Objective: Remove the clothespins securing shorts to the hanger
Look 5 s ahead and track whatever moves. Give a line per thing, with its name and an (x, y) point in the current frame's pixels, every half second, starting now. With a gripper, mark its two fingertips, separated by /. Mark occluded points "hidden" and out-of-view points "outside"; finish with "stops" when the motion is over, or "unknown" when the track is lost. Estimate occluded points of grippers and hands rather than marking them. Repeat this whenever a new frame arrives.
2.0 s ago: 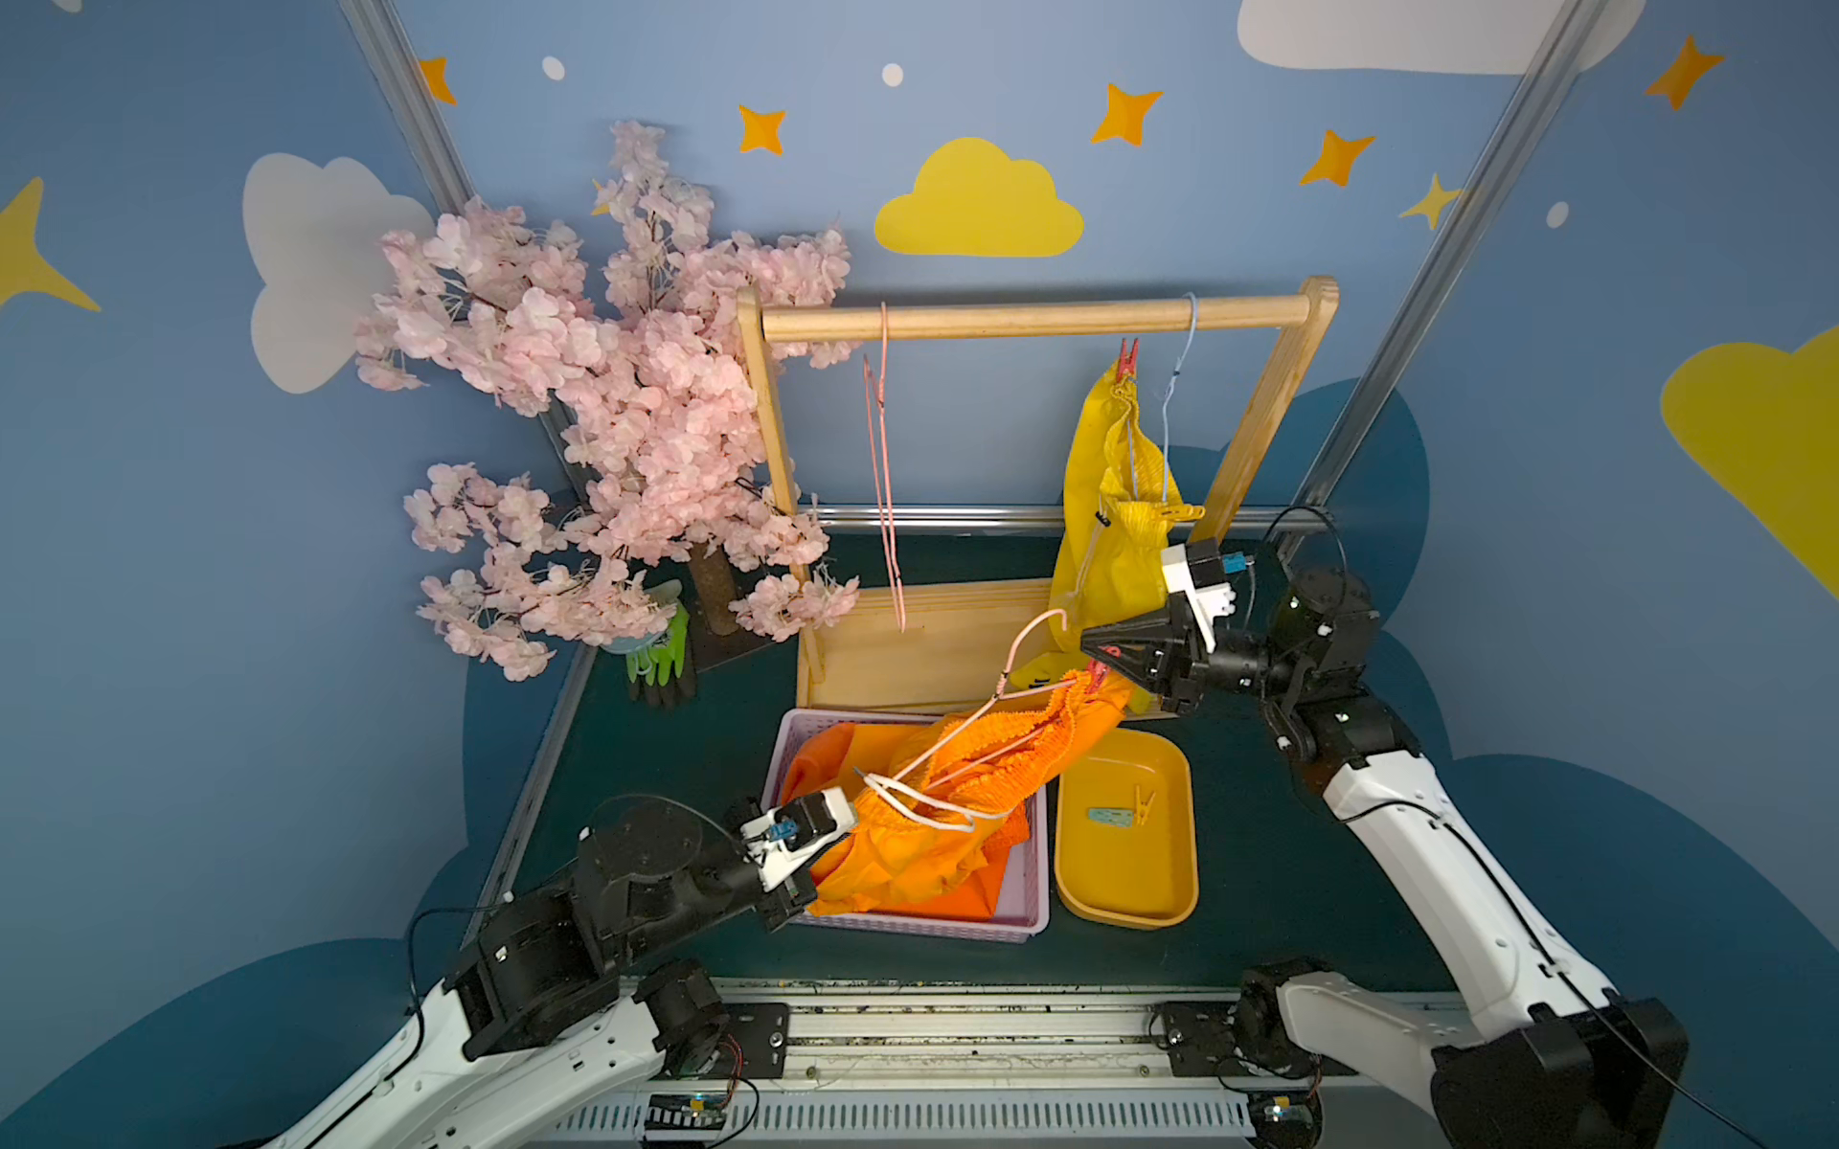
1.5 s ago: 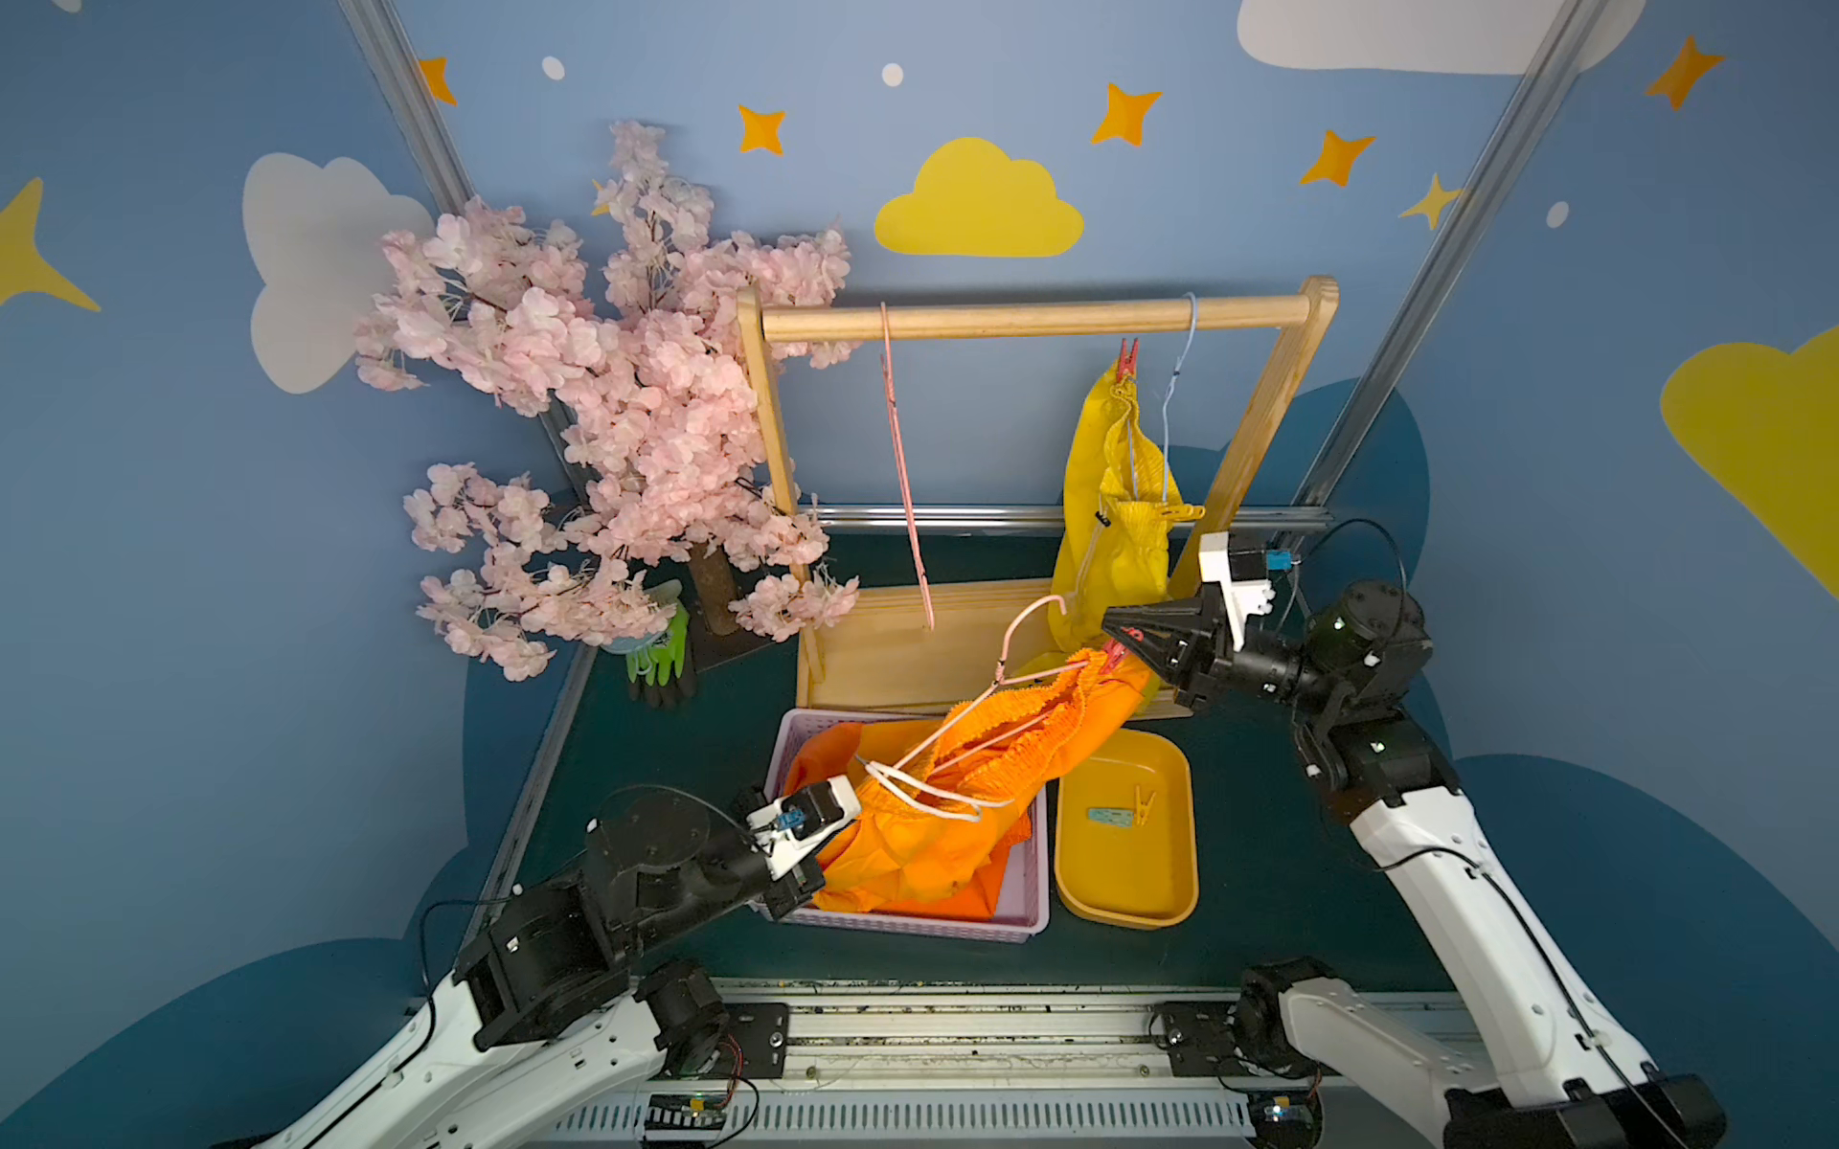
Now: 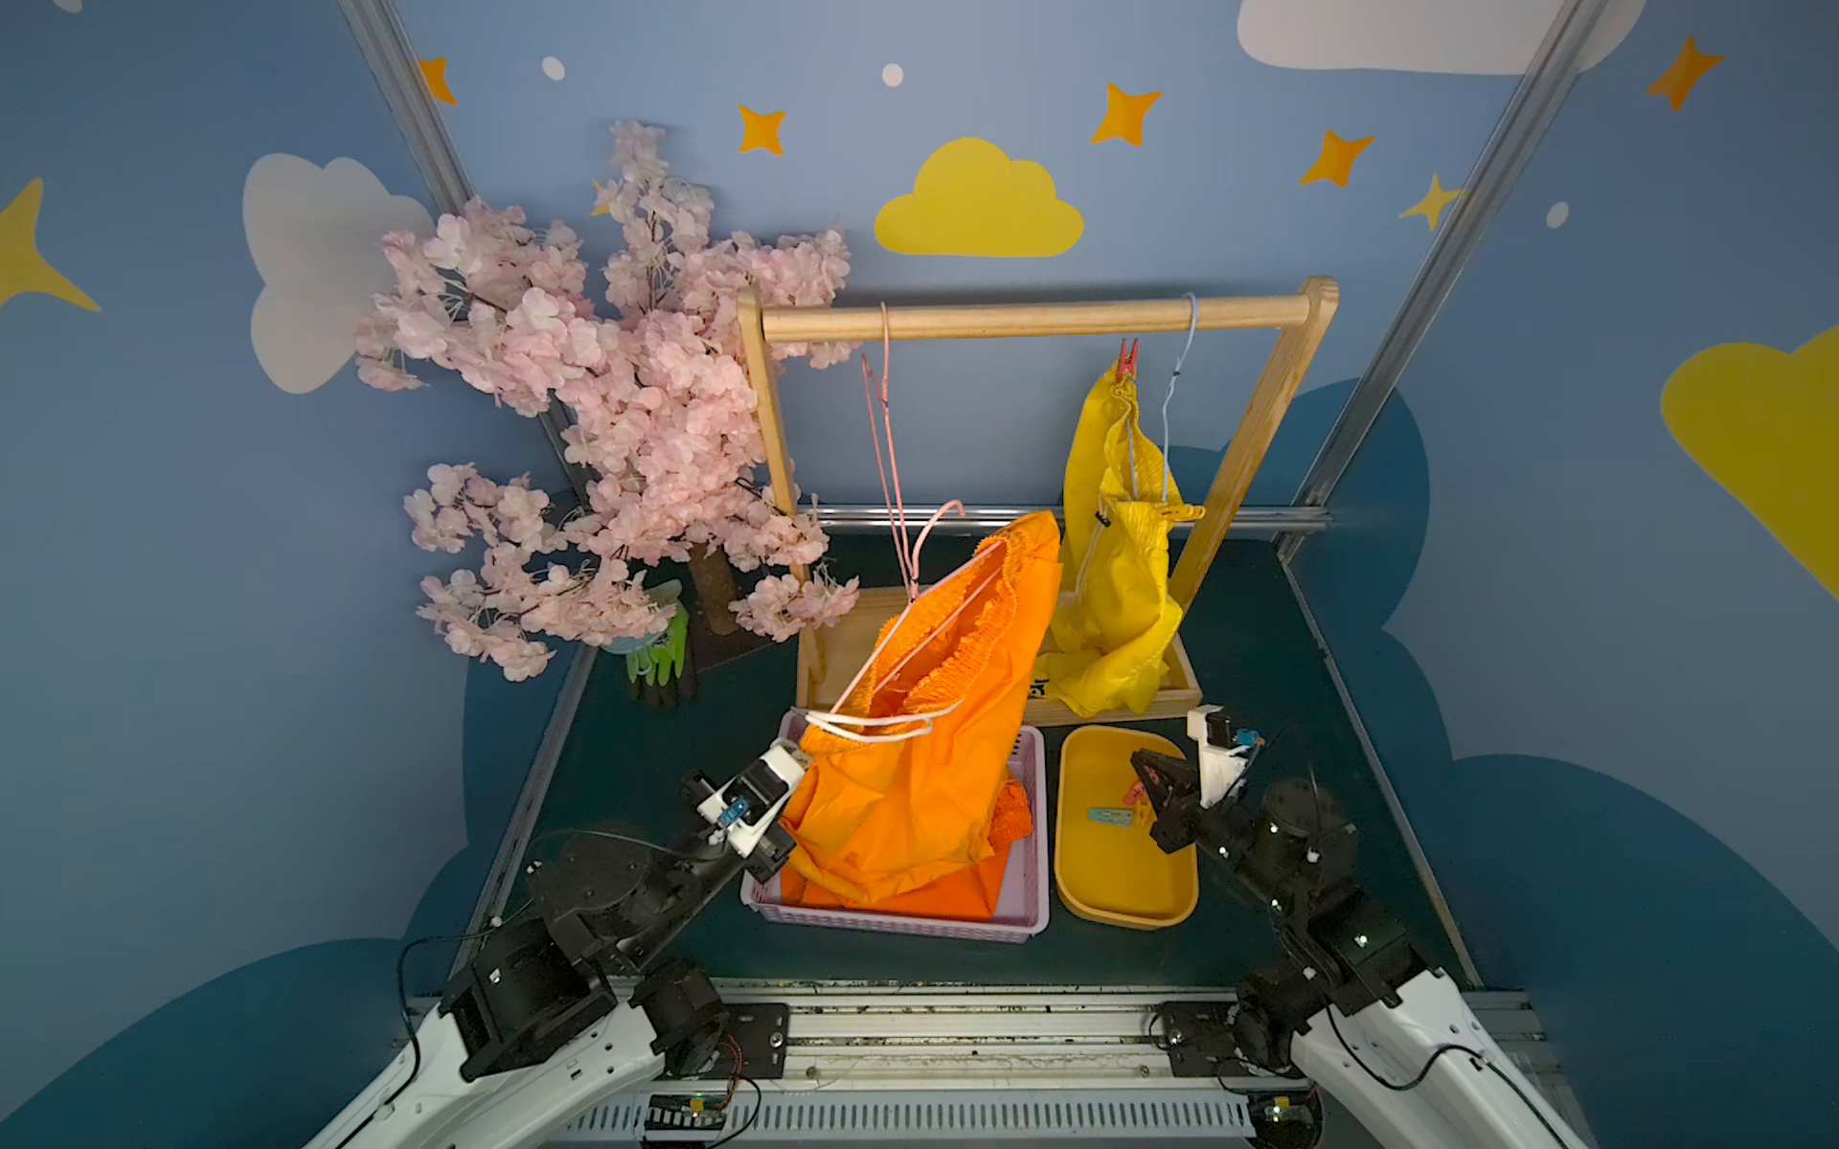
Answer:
orange shorts: (925, 721) (930, 730) (938, 742) (944, 749) (947, 757) (943, 767) (939, 776) stops
pink hanger: (928, 620) (936, 629) (948, 641) (961, 645) (979, 649) (988, 648) (997, 647) stops
red clothespin: (1135, 793) (1136, 816) (1127, 842) (1118, 856) stops
robot's left gripper: (810, 745)/(811, 746) (816, 748)/(817, 750) (826, 760)/(827, 761) (840, 759)/(841, 760) (861, 756)/(862, 757) (881, 752)/(882, 754) (885, 750)/(886, 751) (871, 729)/(902, 771) (840, 712)/(895, 784) (885, 697)/(926, 748) (916, 703)/(924, 712)
robot's right gripper: (1135, 754)/(1138, 753) (1129, 783)/(1132, 783) (1112, 791)/(1138, 793) (1119, 763)/(1147, 753) (1060, 714)/(1091, 672) (1020, 680)/(1052, 631) (978, 623)/(1005, 591) (1007, 586)/(1009, 584) stops

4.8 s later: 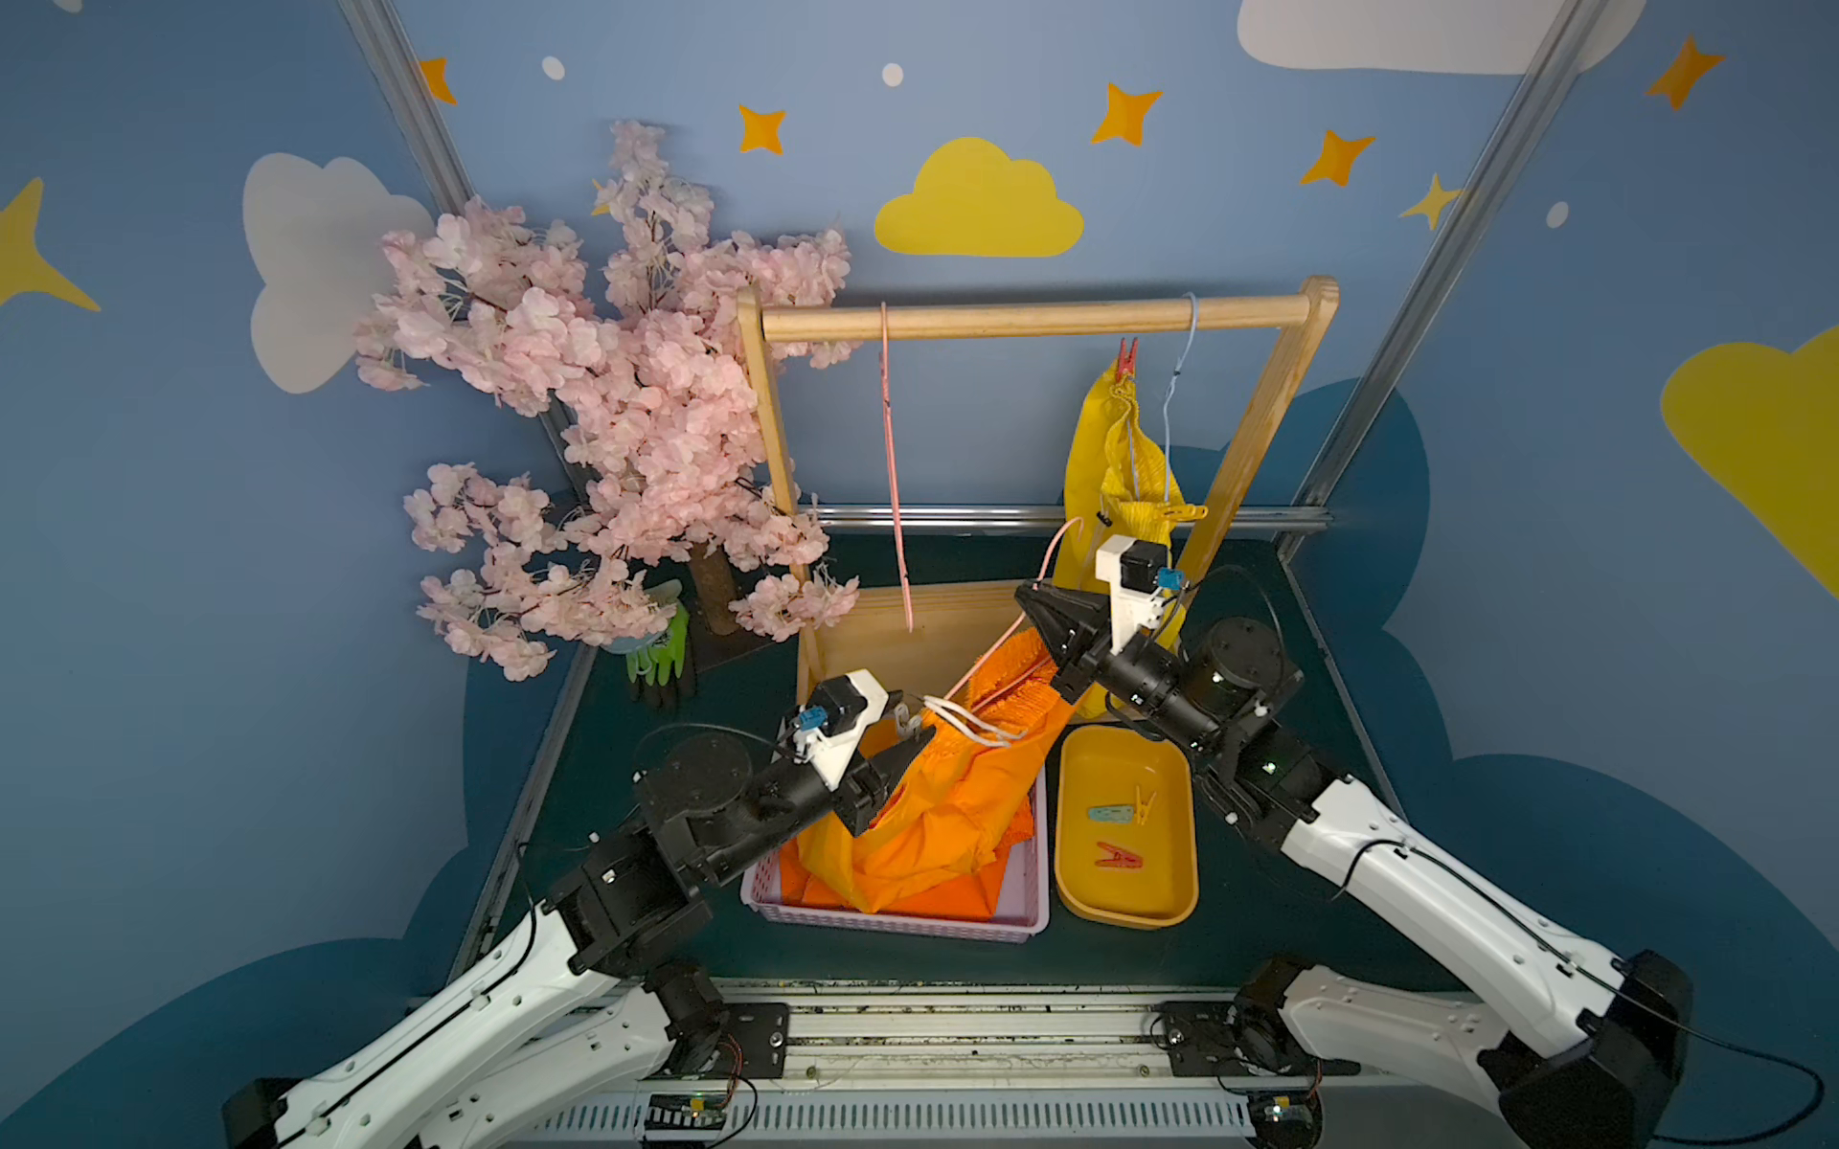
orange shorts: (940, 781) (940, 783) (939, 785) (936, 789) (932, 793) (925, 796) stops
pink hanger: (1011, 646) (1008, 651) (1005, 656) (999, 660) (989, 667) (965, 687) (937, 701) (919, 724) (923, 730) (918, 746) (917, 752)
grey clothespin: (905, 721) (902, 727) (899, 734) (899, 743) (892, 747) (853, 732) (832, 735) (864, 740) (908, 750) (875, 734) (906, 746)
robot's left gripper: (904, 693)/(931, 724) (907, 704)/(915, 714) (888, 703)/(912, 730) (906, 718)/(919, 735) (899, 713)/(901, 715) (854, 700)/(855, 701) (824, 700)/(825, 701) (874, 711)/(875, 712) (919, 725)/(920, 726) (870, 697)/(872, 698) (907, 705)/(909, 706)
robot's right gripper: (1022, 588)/(1024, 586) (1019, 591)/(1021, 590) (1004, 603)/(1006, 602) (994, 610)/(996, 608) (992, 610)/(994, 608) (970, 626)/(971, 624) (942, 639)/(944, 637) (896, 672)/(897, 671) (899, 685)/(901, 684) (945, 707)/(973, 694) (1010, 722)/(1025, 698)

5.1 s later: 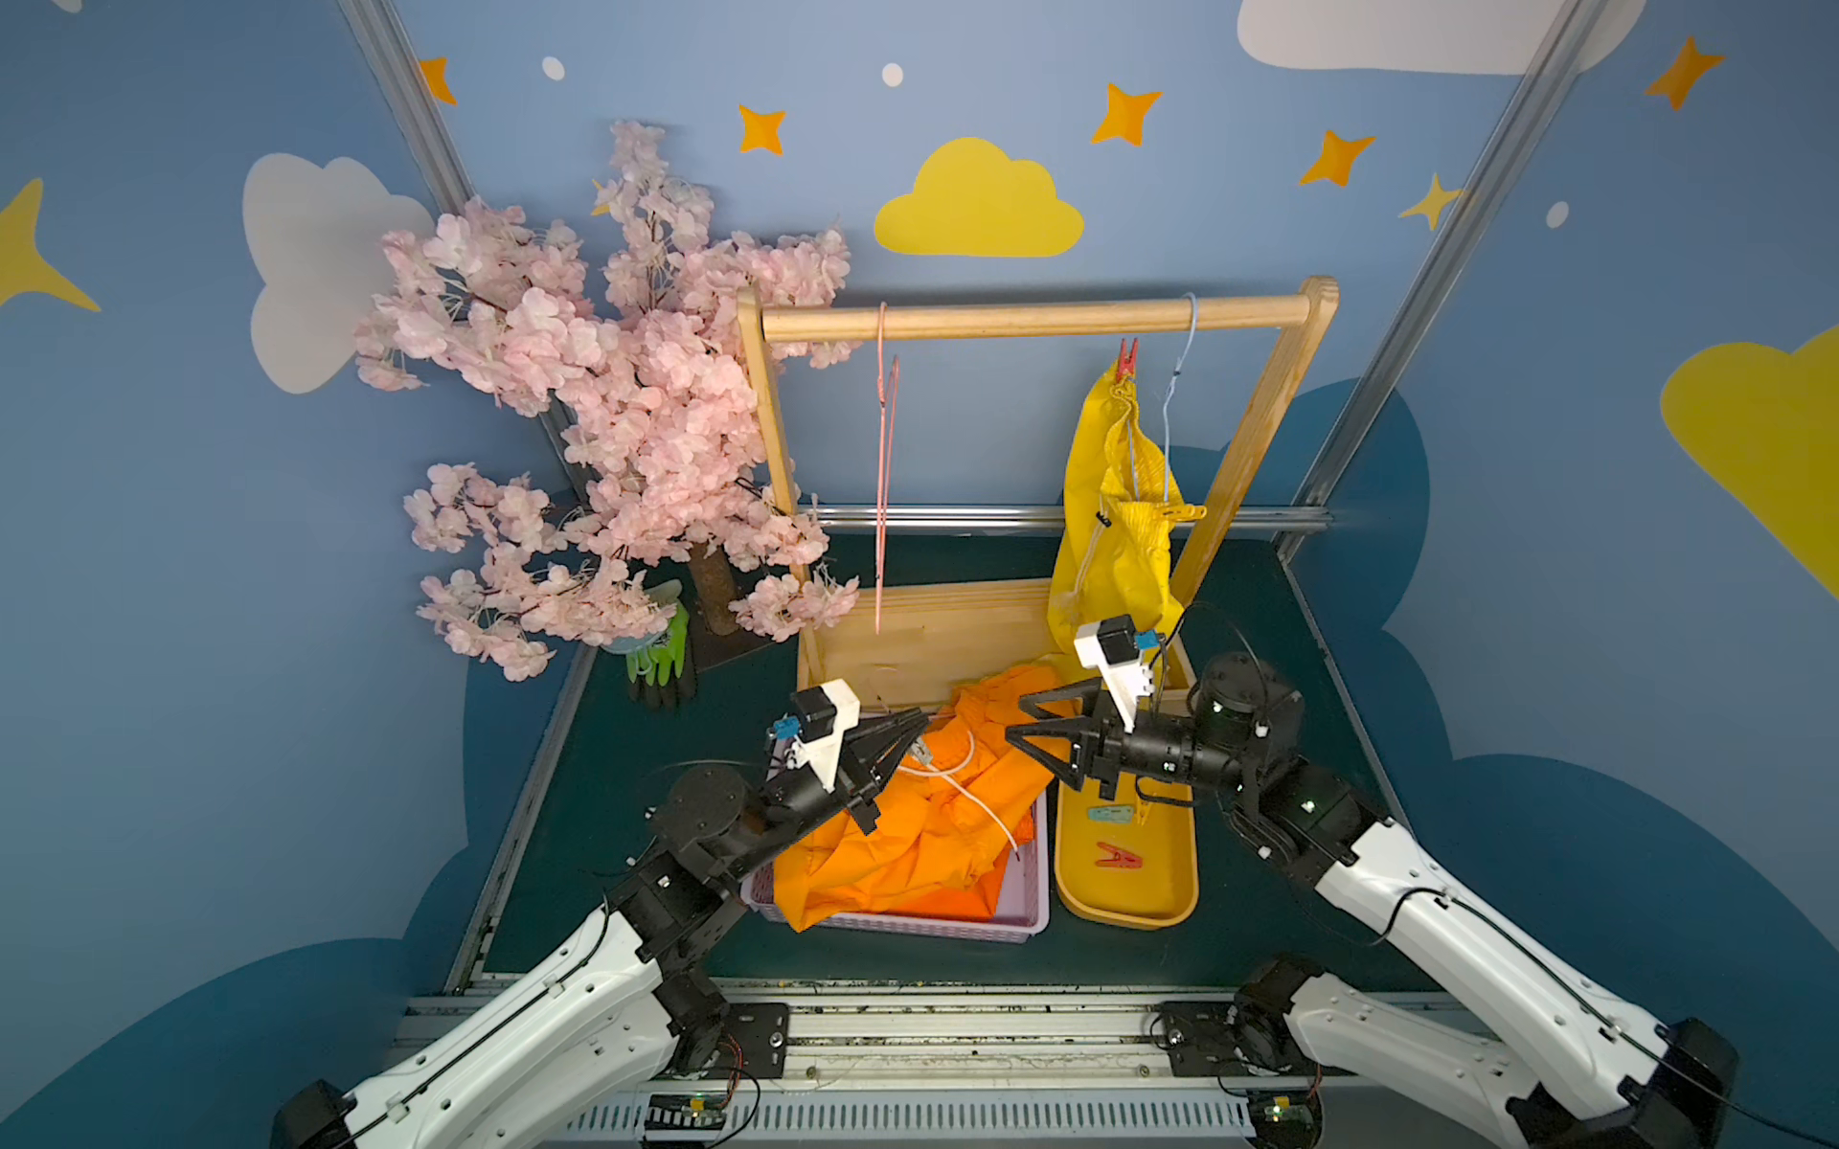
grey clothespin: (917, 750) (964, 779) (973, 775) (969, 752) (1088, 772) (1136, 811) (1134, 821) (1132, 822) hidden hidden hidden
robot's left gripper: (922, 713)/(923, 714) (982, 754)/(982, 756) (990, 751)/(992, 758) (961, 694)/(992, 788) (857, 667)/(924, 723) (840, 689)/(908, 705) (880, 727)/(933, 733) (845, 727)/(897, 725) (812, 739)/(864, 730) (833, 742)/(885, 729) (855, 717)/(889, 706)
robot's right gripper: (1008, 733)/(1019, 705) (993, 794)/(986, 753) (966, 803)/(961, 781) (961, 780)/(961, 771) (1073, 777)/(1080, 773) (1141, 825)/(1150, 827) (1123, 819)/(1151, 823) (997, 763)/(1016, 746) (914, 791)/(928, 782) (899, 807)/(911, 802) (901, 808)/(913, 802)

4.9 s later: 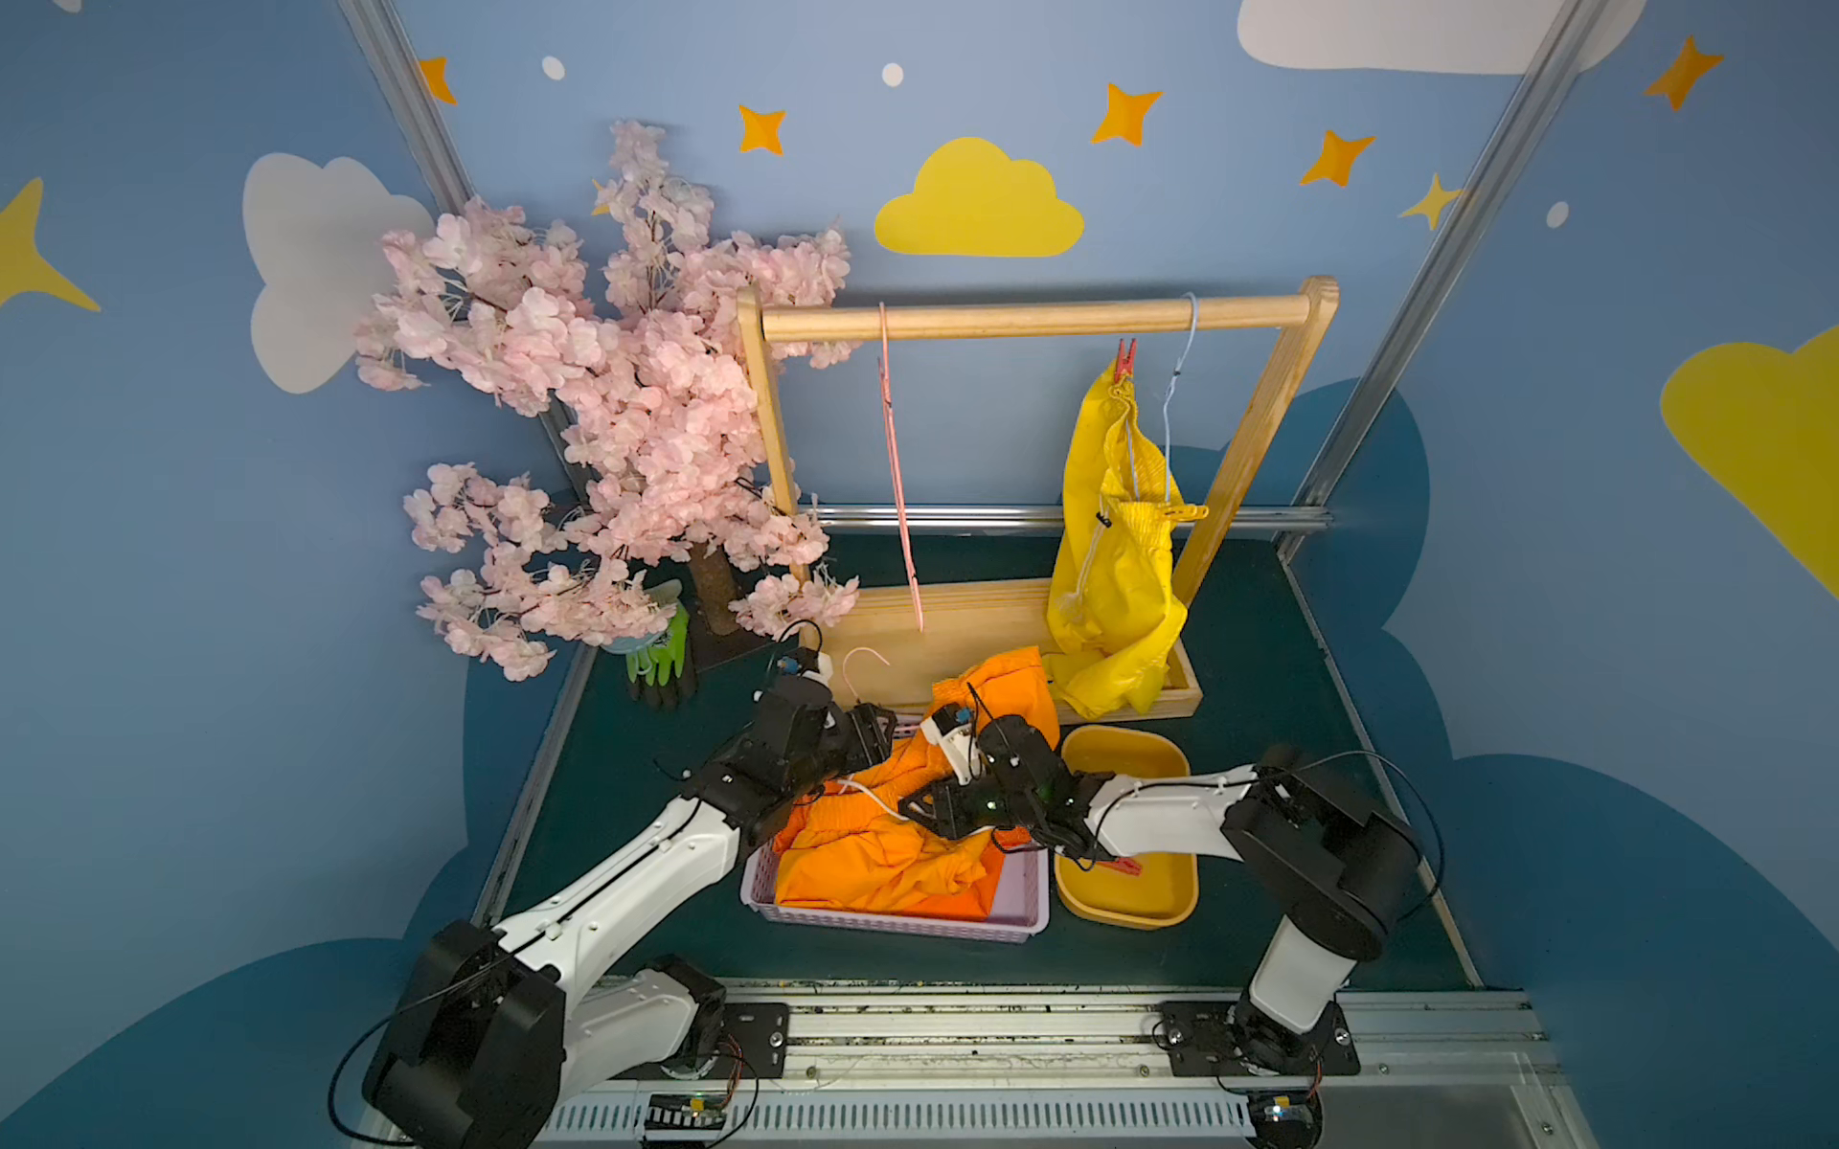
pink hanger: (888, 732) (894, 727) (914, 729) (934, 731) (954, 732) (948, 730) (946, 745) (942, 748) (922, 730) (918, 713) (941, 732)
robot's left gripper: (851, 728)/(892, 715) (879, 700)/(880, 699) (918, 681)/(919, 682) (951, 690)/(952, 691) (967, 688)/(968, 689) (960, 689)/(961, 690) (945, 718)/(946, 719) (939, 725)/(940, 726) (902, 711)/(903, 713) (911, 689)/(912, 690) (960, 704)/(961, 705)
robot's right gripper: (900, 808)/(912, 802) (899, 811)/(916, 802) (976, 764)/(1008, 740) (1023, 744)/(1062, 722) (1027, 713)/(1066, 693) (1070, 695)/(1071, 695) (1106, 677)/(1107, 677) (1094, 685)/(1107, 683) (1087, 680)/(1105, 674) (1069, 693)/(1096, 671) (1033, 744)/(1057, 688)

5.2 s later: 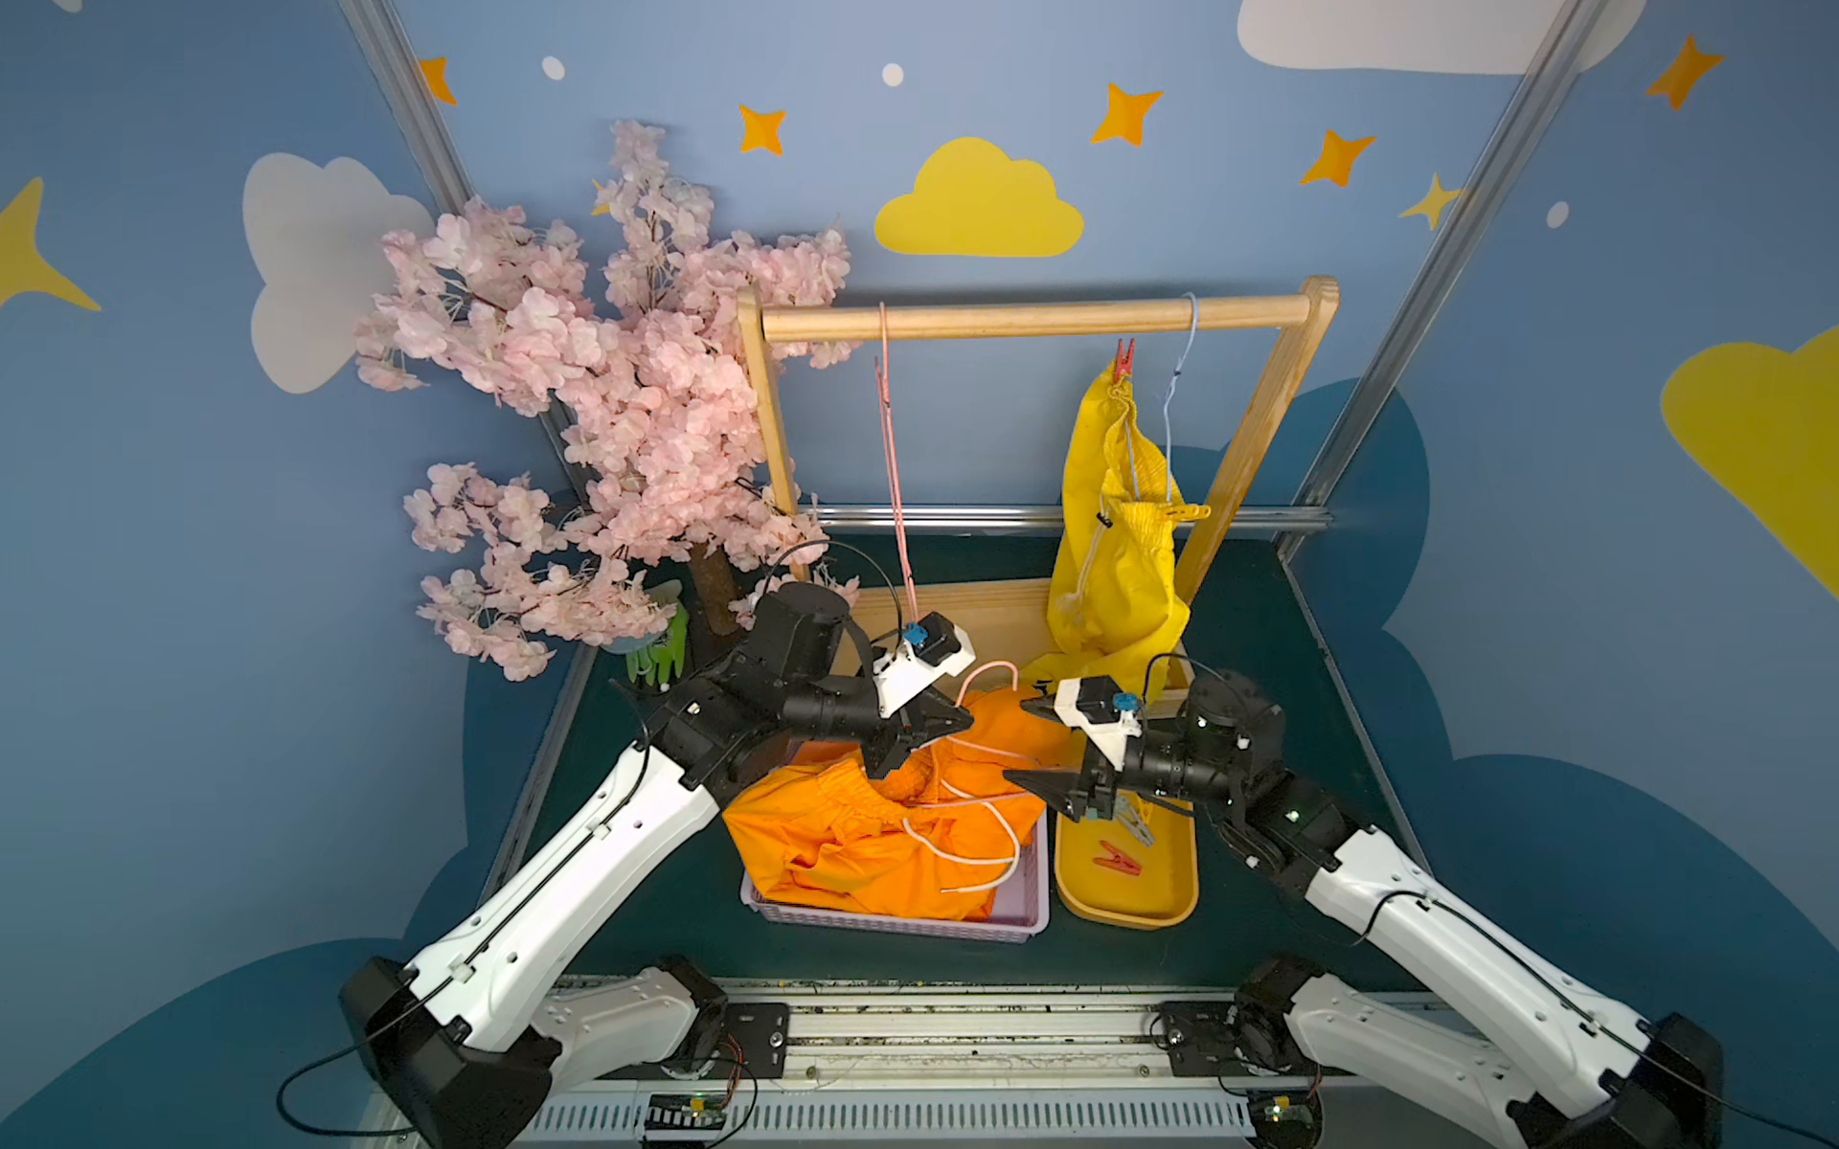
pink hanger: (951, 744) (950, 754) (946, 764) (951, 761) (951, 759) (951, 764) (986, 750) (1052, 717) (1109, 689) stops
robot's left gripper: (969, 714)/(970, 715) (976, 716)/(976, 717) (965, 672)/(984, 746) (836, 653)/(897, 701) (770, 763)/(845, 770) (768, 741)/(838, 739) (811, 734)/(811, 734) (793, 719)/(794, 719) (919, 730)/(920, 730) (981, 783)/(981, 784) (965, 807)/(988, 818)
robot's right gripper: (1006, 770)/(1022, 707) (983, 774)/(992, 725) (993, 777)/(993, 775) (999, 769)/(1000, 767) (1003, 767)/(1003, 766) (998, 777)/(999, 775) (1004, 780)/(1005, 778) (1079, 765)/(1080, 763) (1134, 732)/(1136, 731) stops

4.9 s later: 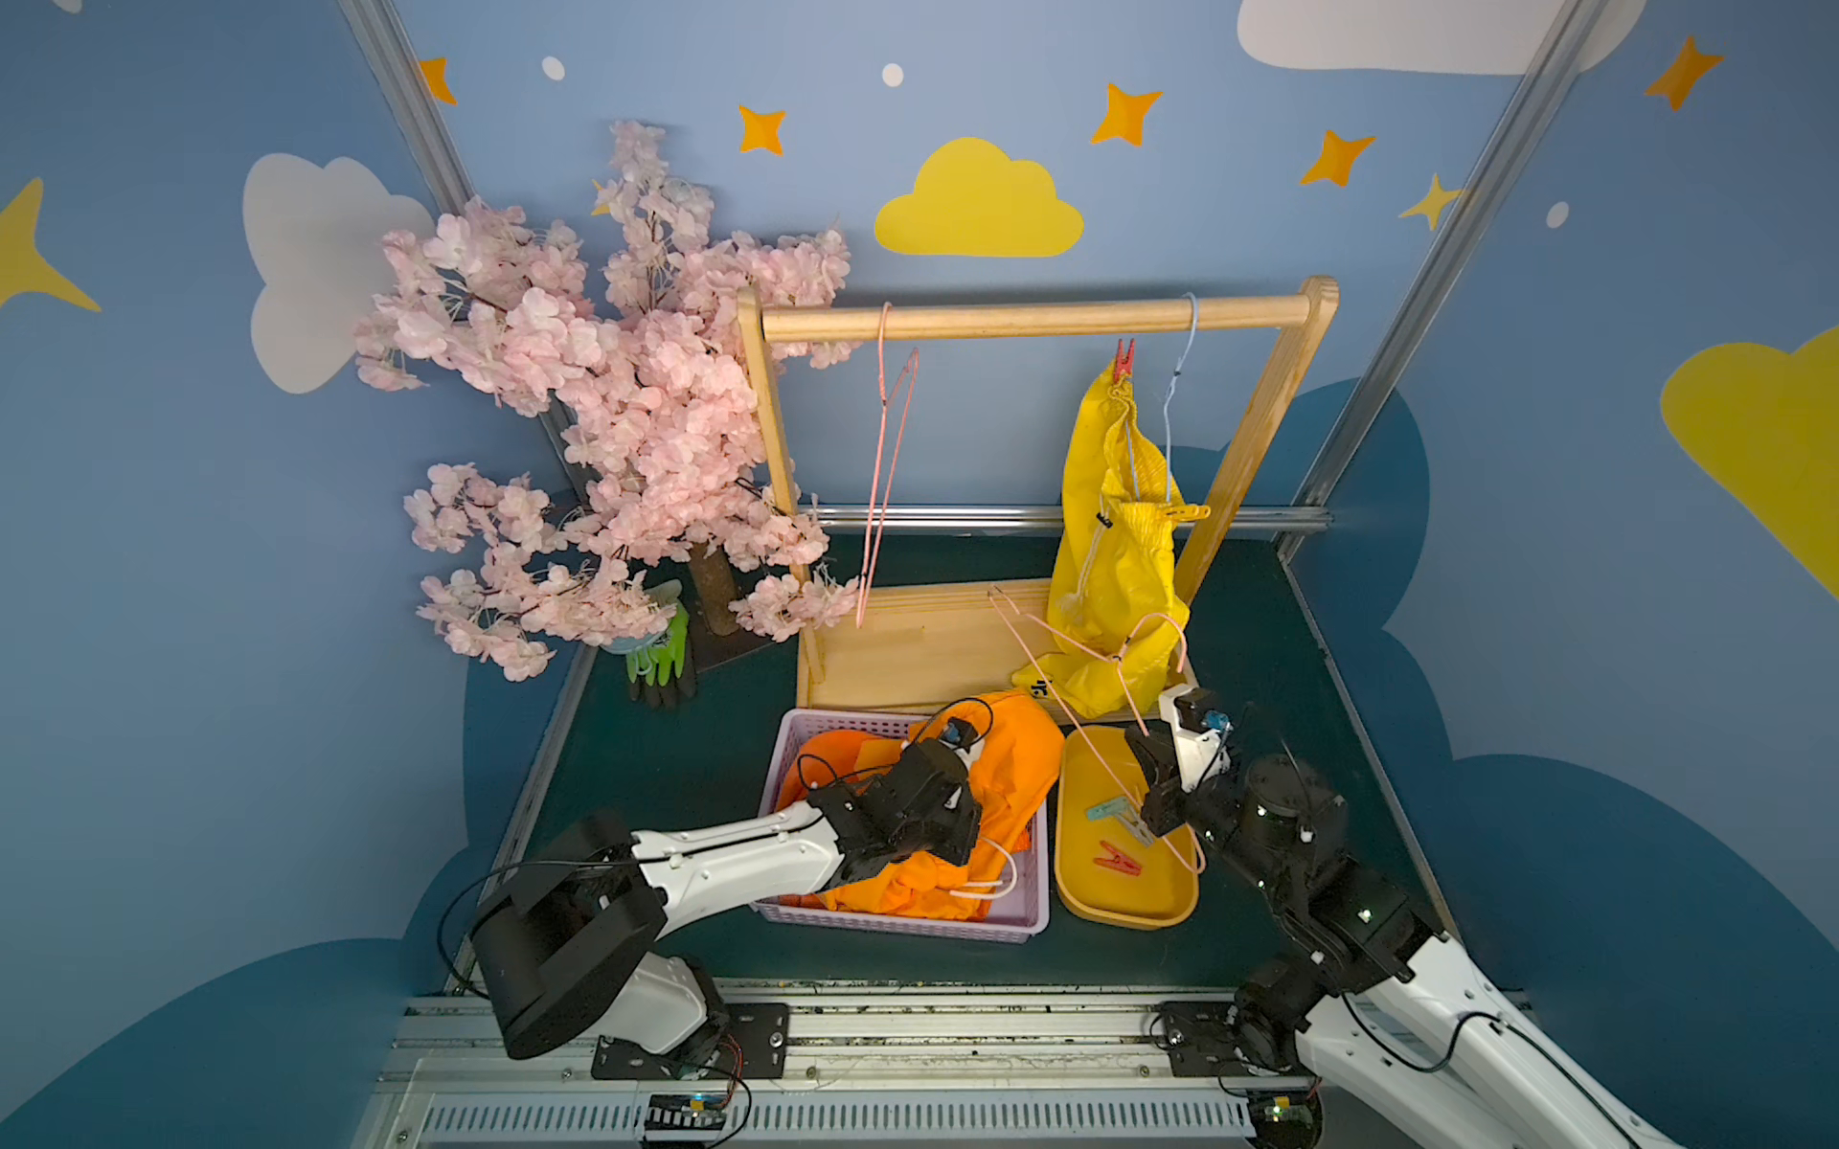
pink hanger: (1106, 692) (1062, 744) (1018, 796) (989, 815) (981, 784) (974, 753) (946, 623) (964, 508) (985, 460) (991, 402) (934, 402)
robot's left gripper: (972, 813)/(979, 816) (914, 728)/(976, 779) (863, 726)/(920, 812) (893, 783)/(913, 879) (904, 844)/(905, 855) (884, 836)/(884, 837) (834, 709)/(835, 710) (896, 621)/(897, 622) (947, 558)/(948, 558) (978, 485)/(979, 485) (931, 498)/(932, 498)
robot's right gripper: (1131, 730)/(1132, 729) (1106, 749)/(1106, 748) (1065, 789)/(1065, 787) (1063, 833)/(1063, 831) (1061, 828)/(1061, 826) (1070, 826)/(1100, 734) (1134, 699)/(1210, 642) (1090, 739)/(1152, 697) (1092, 751)/(1154, 711) (1098, 770)/(1159, 732) (1111, 765)/(1176, 732)

